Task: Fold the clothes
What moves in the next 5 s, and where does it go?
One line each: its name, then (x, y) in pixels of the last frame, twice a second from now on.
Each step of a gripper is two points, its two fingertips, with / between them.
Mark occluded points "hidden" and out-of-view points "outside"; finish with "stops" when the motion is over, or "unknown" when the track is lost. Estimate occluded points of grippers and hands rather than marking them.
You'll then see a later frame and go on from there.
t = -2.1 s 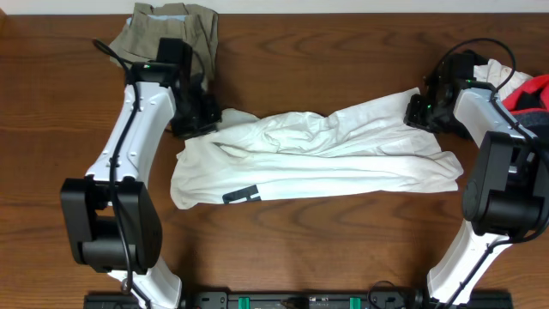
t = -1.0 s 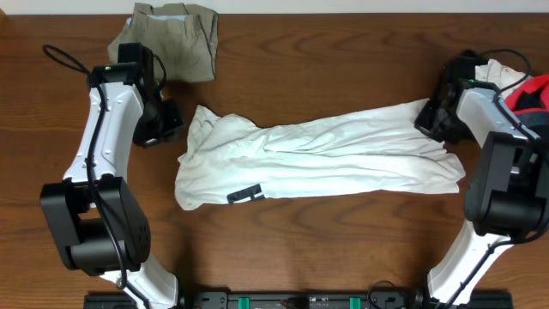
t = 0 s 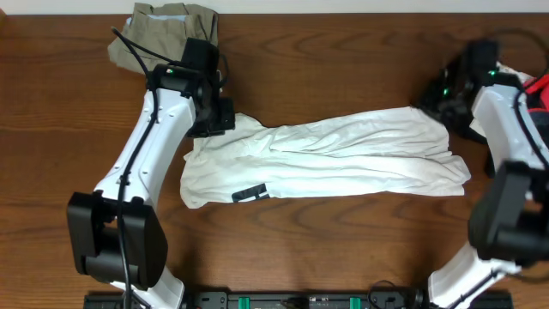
white t-shirt: (323, 160) (323, 160) (323, 160) (309, 164) (298, 165) (287, 167) (287, 168) (289, 168) (289, 168) (289, 168) (295, 169)
robot's left gripper: (219, 128)/(220, 128) (243, 147)/(244, 147) (244, 160)/(245, 159) (220, 158)/(220, 158) (201, 157)/(202, 157) (181, 160)/(182, 159) (158, 144)/(159, 144) (162, 132)/(163, 132) (232, 140)/(233, 139) (241, 161)/(241, 161) (240, 163)/(242, 162)
robot's right gripper: (408, 98)/(422, 107) (328, 106)/(343, 110) (317, 133)/(328, 136) (338, 146)/(351, 149) (353, 146)/(367, 150) (385, 144)/(400, 148) (388, 144)/(403, 148) (397, 138)/(407, 141) (352, 141)/(361, 142) (374, 160)/(384, 163) (395, 168)/(404, 172)

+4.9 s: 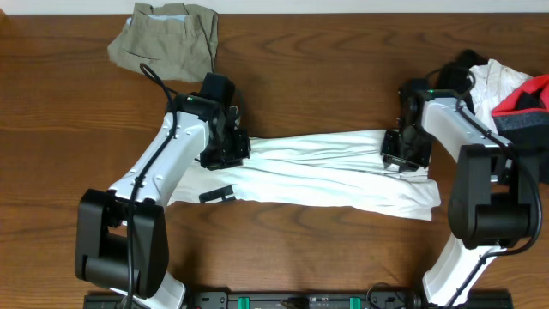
white t-shirt: (292, 168) (307, 172) stops
robot's left gripper: (240, 163)/(242, 162) (240, 163)/(242, 162) (229, 163)/(244, 160) (217, 166)/(255, 159) (212, 167)/(251, 160) (211, 170)/(250, 163) stops
robot's right gripper: (389, 166)/(400, 170) (405, 172)/(414, 176) (417, 160)/(455, 176) (436, 154)/(476, 175) (442, 159)/(472, 184) (436, 178)/(464, 205) (436, 177)/(463, 202) (430, 174)/(456, 197) (421, 173)/(444, 192) (420, 180)/(435, 193) (428, 191)/(428, 191)

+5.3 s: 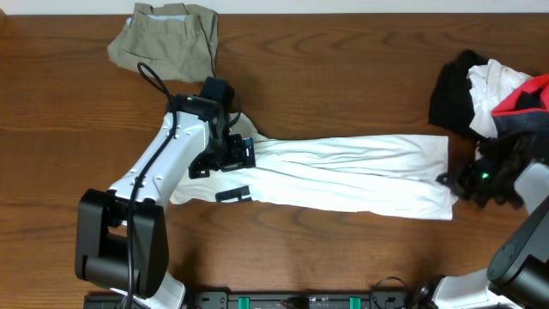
white t-shirt: (311, 171) (311, 170) (312, 169) (313, 168) (313, 168) (319, 169) (327, 170) (334, 171) stops
robot's right gripper: (440, 178)/(440, 178) (442, 168)/(462, 187) (441, 168)/(470, 193) (434, 163)/(461, 186) (418, 166)/(436, 178) (426, 180)/(426, 180) (461, 172)/(461, 172) (454, 167)/(486, 193) (462, 166)/(495, 192) (452, 165)/(484, 187) (445, 168)/(476, 189)

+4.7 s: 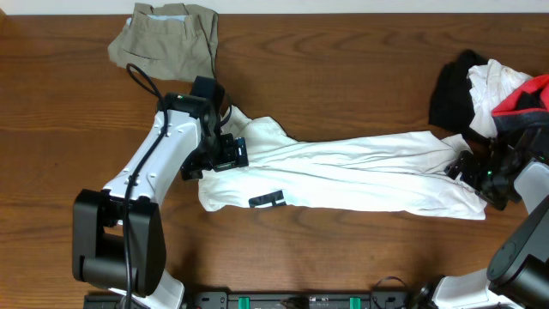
white t-shirt: (335, 171) (335, 171) (333, 171) (332, 171) (327, 171) (318, 170) (311, 170) stops
robot's right gripper: (448, 169)/(480, 191) (440, 166)/(468, 186) (435, 177)/(440, 181) (437, 178)/(437, 178) (448, 176)/(448, 176) (416, 179)/(416, 179) (393, 178)/(393, 178) (372, 186)/(379, 187) (354, 188)/(383, 192) (328, 166)/(361, 168) (401, 142)/(445, 159)

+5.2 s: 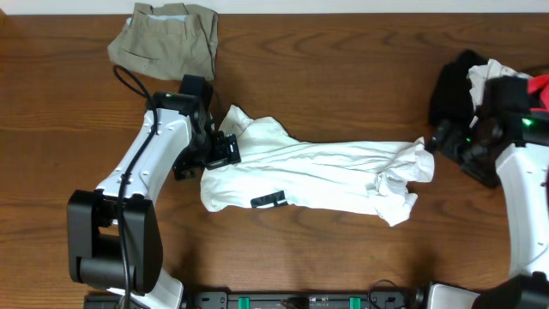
robot's right gripper: (433, 148)/(472, 173) (414, 160)/(446, 180) (409, 160)/(439, 177) (405, 163)/(417, 170) (407, 144)/(407, 144) (361, 136)/(371, 139) (381, 143)/(395, 150) (397, 177)/(420, 187) (385, 189)/(402, 196) (382, 189)/(383, 189) (348, 200)/(349, 200)

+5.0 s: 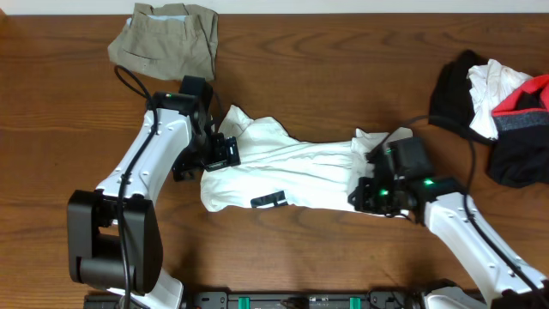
robot's right gripper: (348, 200)/(349, 200) (330, 202)/(341, 203) (353, 166)/(376, 170) (350, 191)/(366, 195) (326, 190)/(332, 191) (367, 131)/(372, 132) (372, 135)/(374, 136) (343, 129)/(345, 130) (370, 129)/(372, 130) (381, 154)/(384, 155) (367, 143)/(369, 144)

